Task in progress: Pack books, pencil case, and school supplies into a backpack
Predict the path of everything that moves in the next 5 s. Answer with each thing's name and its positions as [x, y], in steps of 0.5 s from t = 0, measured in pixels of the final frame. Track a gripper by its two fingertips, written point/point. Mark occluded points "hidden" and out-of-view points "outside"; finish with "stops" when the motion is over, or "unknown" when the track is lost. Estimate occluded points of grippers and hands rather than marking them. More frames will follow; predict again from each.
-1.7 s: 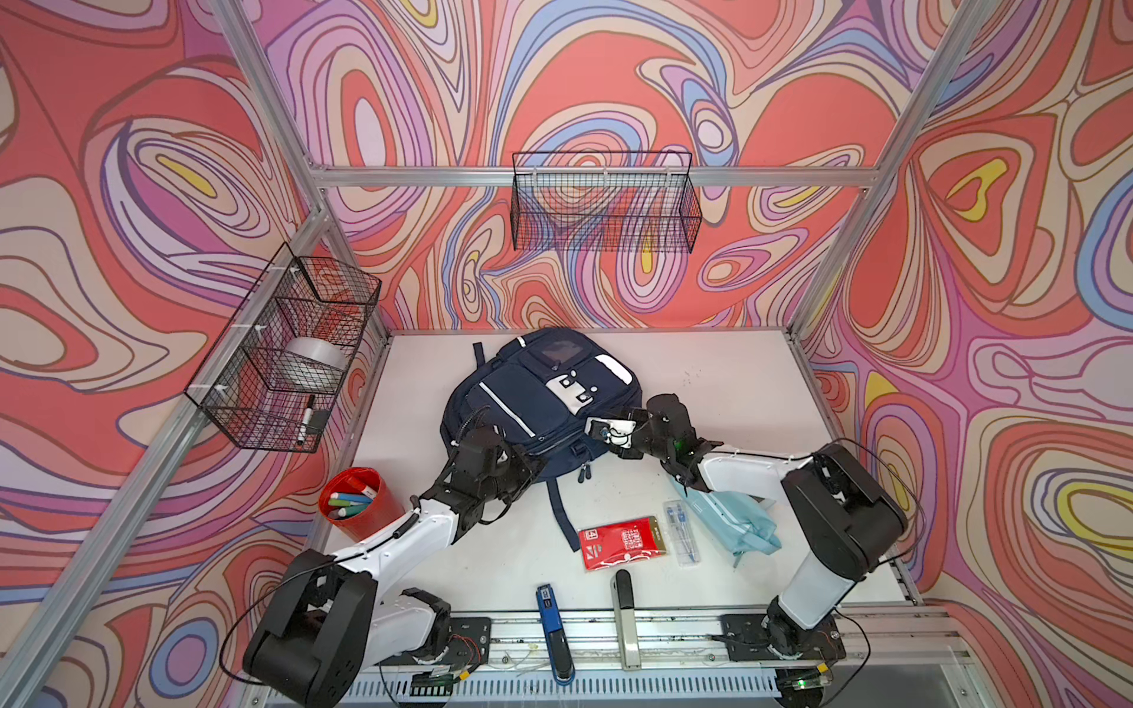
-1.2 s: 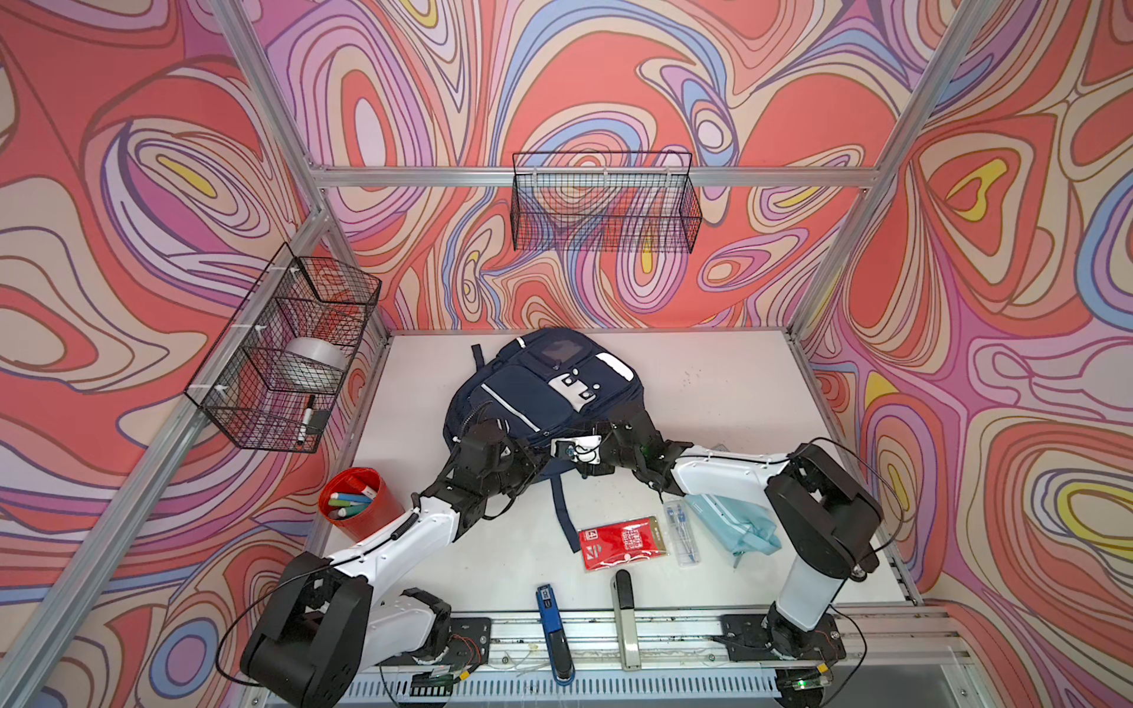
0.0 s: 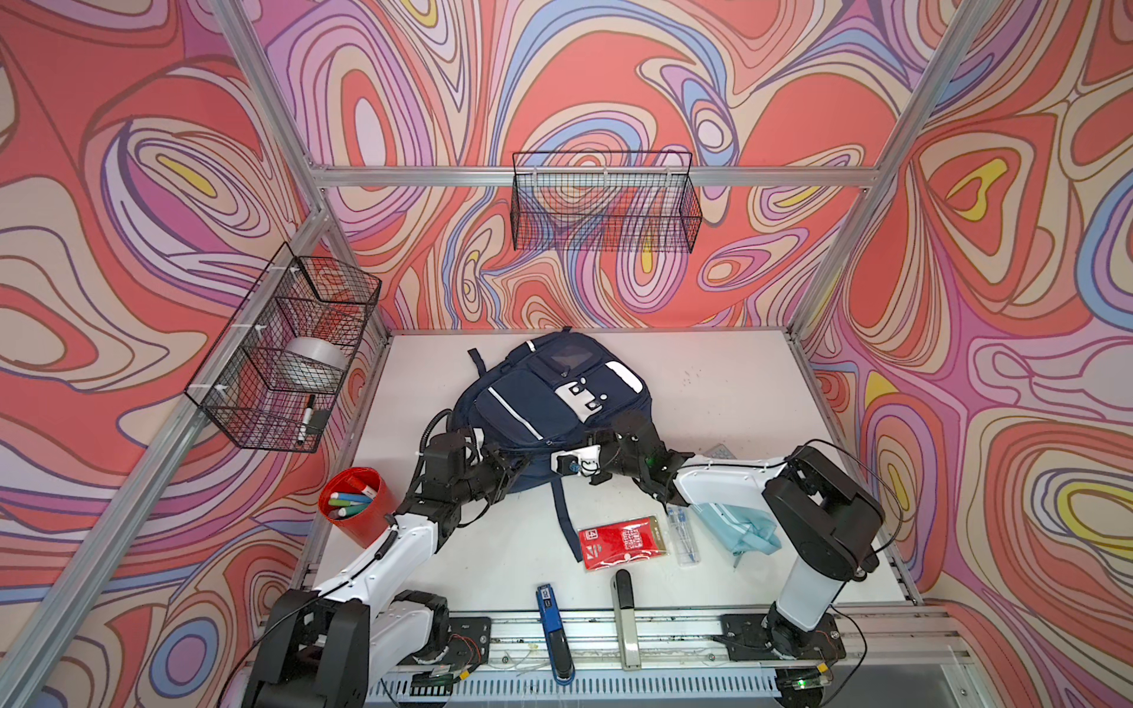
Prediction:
navy blue backpack: [551, 407] [555, 407] [561, 407] [566, 408] [568, 410] [575, 412] [553, 412] [536, 410] [535, 407] [533, 405] [549, 414]
right gripper: [563, 466]/[565, 473] [585, 456]/[587, 463] [574, 455]/[575, 462] [537, 465]/[537, 472] [545, 469]/[545, 476] [566, 472]/[566, 479] [566, 462]/[566, 469] [552, 461]/[552, 468] [535, 467]/[535, 474] [529, 460]/[529, 467] [574, 462]/[574, 469]

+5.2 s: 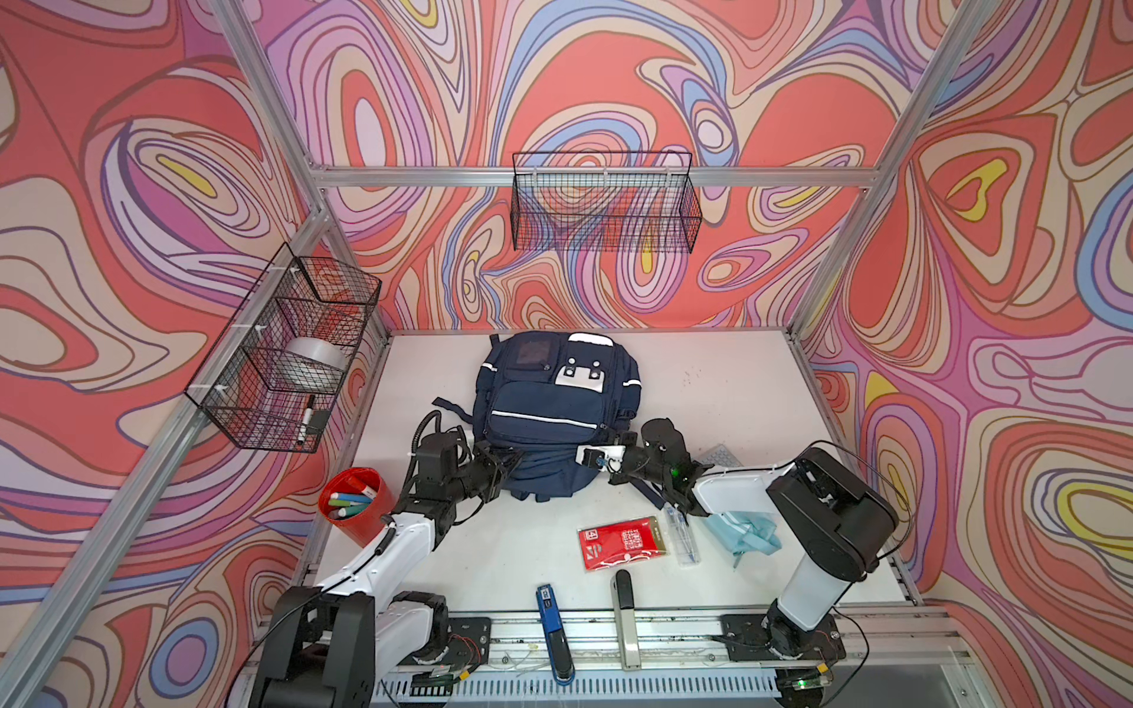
navy blue backpack: [554, 412] [546, 414] [517, 416] [517, 416] [518, 416] [527, 417] [552, 416] [551, 414] [549, 418] [559, 421] [566, 423]
right gripper: [584, 457]/[584, 464] [586, 448]/[586, 455] [598, 421]/[597, 428] [559, 442]/[558, 449] [531, 459]/[531, 466] [548, 460]/[548, 467] [556, 453]/[556, 460] [506, 453]/[506, 460] [512, 455]/[512, 462] [544, 458]/[544, 466] [558, 455]/[558, 462]

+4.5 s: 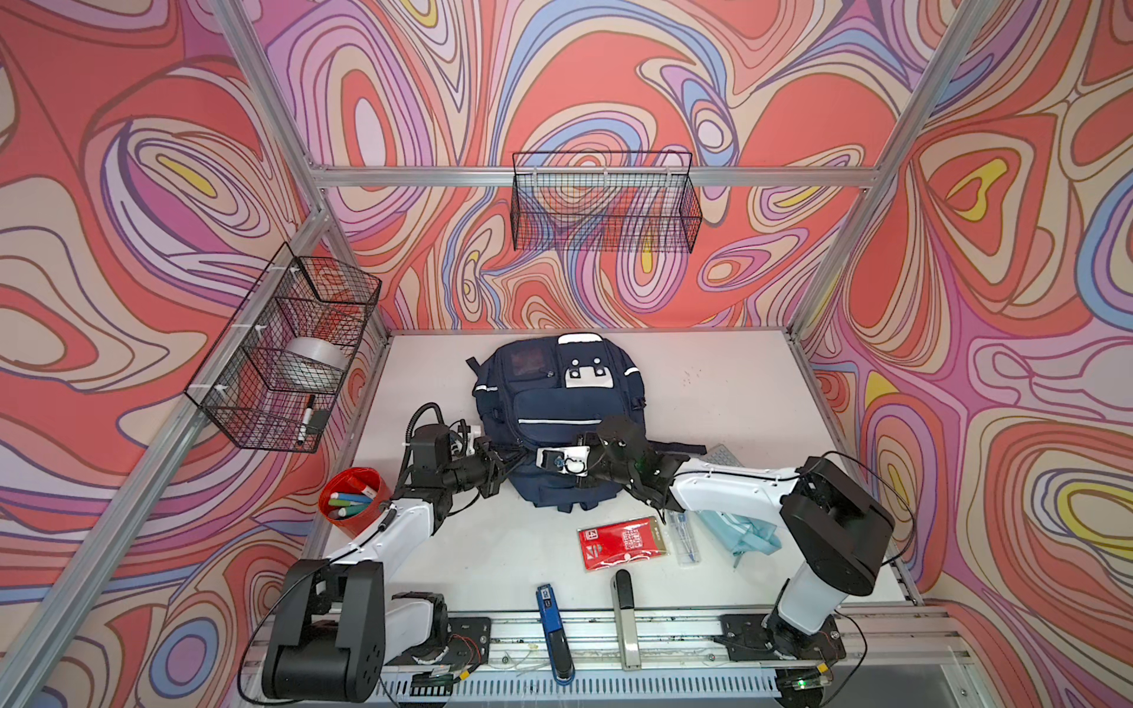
left gripper: [522, 455]/[524, 460] [526, 456]/[527, 462] [529, 456]/[531, 463] [538, 458]/[539, 465] [551, 462]/[552, 469] [551, 467]/[553, 474] [555, 466]/[556, 472] [547, 461]/[549, 466] [528, 447]/[531, 453] [520, 428]/[521, 435] [517, 413]/[519, 420]
right gripper: [544, 458]/[544, 466] [558, 455]/[558, 462] [572, 452]/[573, 459] stops

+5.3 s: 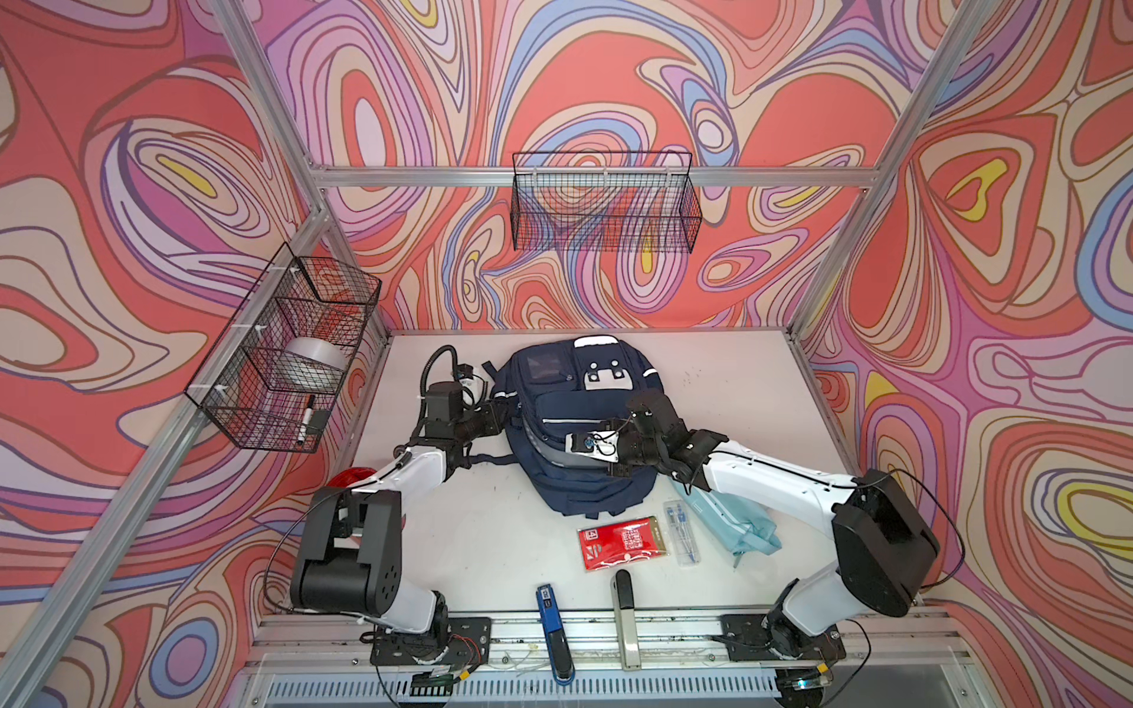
left gripper: [513, 405]/[515, 412] [542, 425]/[542, 433] [572, 445]/[568, 454] [600, 460]/[595, 470] [604, 444]/[599, 453] [582, 416]/[579, 423] [576, 409]/[573, 416] stops
right gripper: [577, 448]/[577, 455] [601, 440]/[602, 447] [625, 431]/[626, 440] [646, 425]/[647, 434] [653, 430]/[654, 444] [658, 439]/[660, 462] [675, 448]/[676, 474] [695, 457]/[697, 482] [694, 459]/[700, 479] stops

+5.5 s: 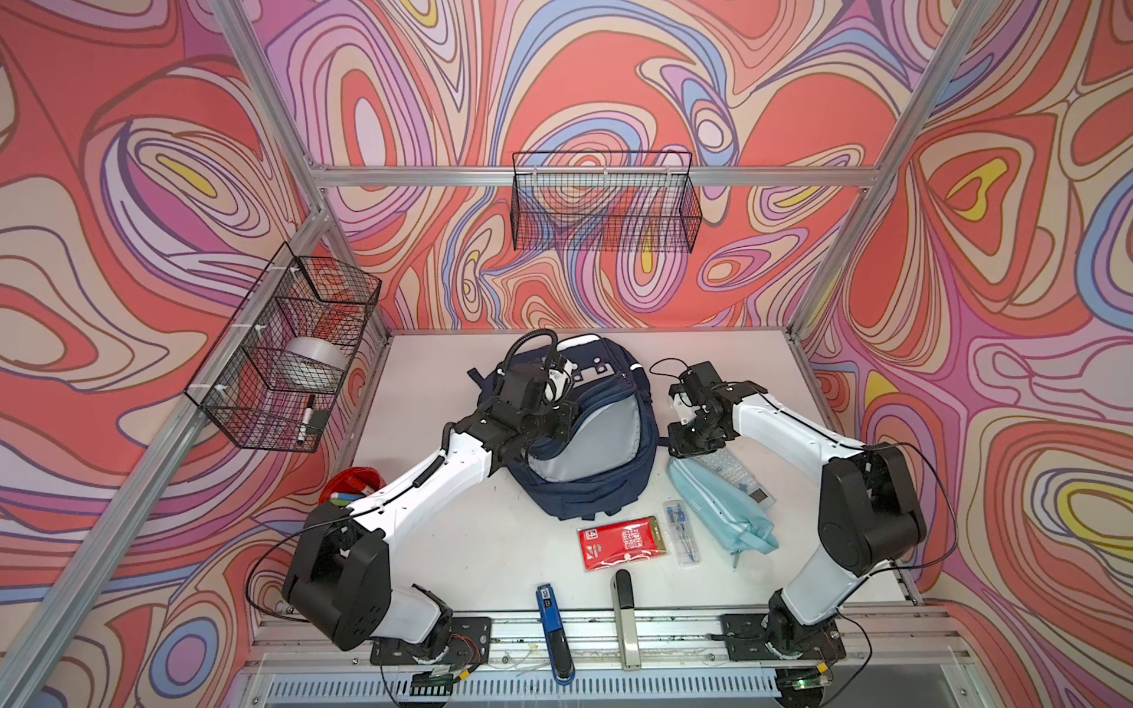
light blue pencil pouch: [724, 508] [724, 508] [702, 491] [671, 463] [640, 434] [625, 423] [623, 423] [616, 428] [589, 446] [589, 442] hidden
left gripper: [575, 409]/[572, 416] [577, 409]/[574, 416] [580, 404]/[576, 411] [583, 396]/[579, 403] [587, 388]/[583, 395] [587, 388]/[583, 395] [586, 389]/[582, 396] [589, 384]/[586, 391] [600, 380]/[597, 387] [602, 395]/[598, 402] [602, 393]/[598, 400]
right gripper: [671, 444]/[680, 458] [673, 451]/[680, 462] [664, 436]/[669, 444] [649, 409]/[653, 417] [634, 381]/[637, 390] [628, 366]/[632, 379] [643, 385]/[648, 404] [650, 428]/[655, 445] [608, 416]/[611, 425] [615, 412]/[618, 421] [619, 401]/[622, 411]

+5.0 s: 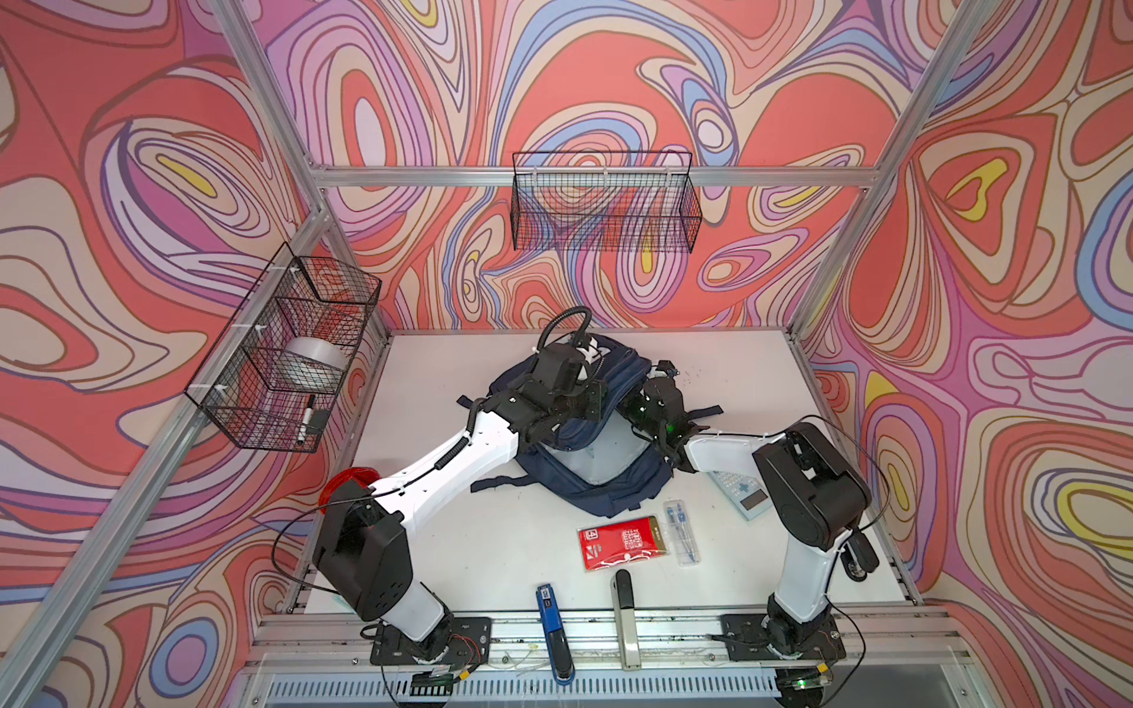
clear plastic pen case: [682, 531] [682, 531] [682, 531] [682, 531] [682, 531] [682, 531] [682, 532] [682, 532] [673, 507] [660, 471] hidden
left gripper: [602, 393]/[598, 400] [600, 399]/[596, 406] [598, 404]/[594, 411] [593, 410]/[590, 417] [586, 423]/[582, 430] [587, 422]/[583, 429] [588, 421]/[585, 428] [589, 421]/[586, 428] [589, 420]/[585, 427] [586, 415]/[583, 422] [583, 407]/[579, 414]
right gripper: [618, 402]/[621, 411] [631, 395]/[632, 410] [645, 395]/[646, 415] [665, 426]/[669, 447] [673, 468]/[677, 490] [669, 500]/[683, 513] [667, 524]/[688, 528] [671, 530]/[690, 532] [665, 504]/[678, 506] [642, 462]/[654, 465] [615, 444]/[623, 451]

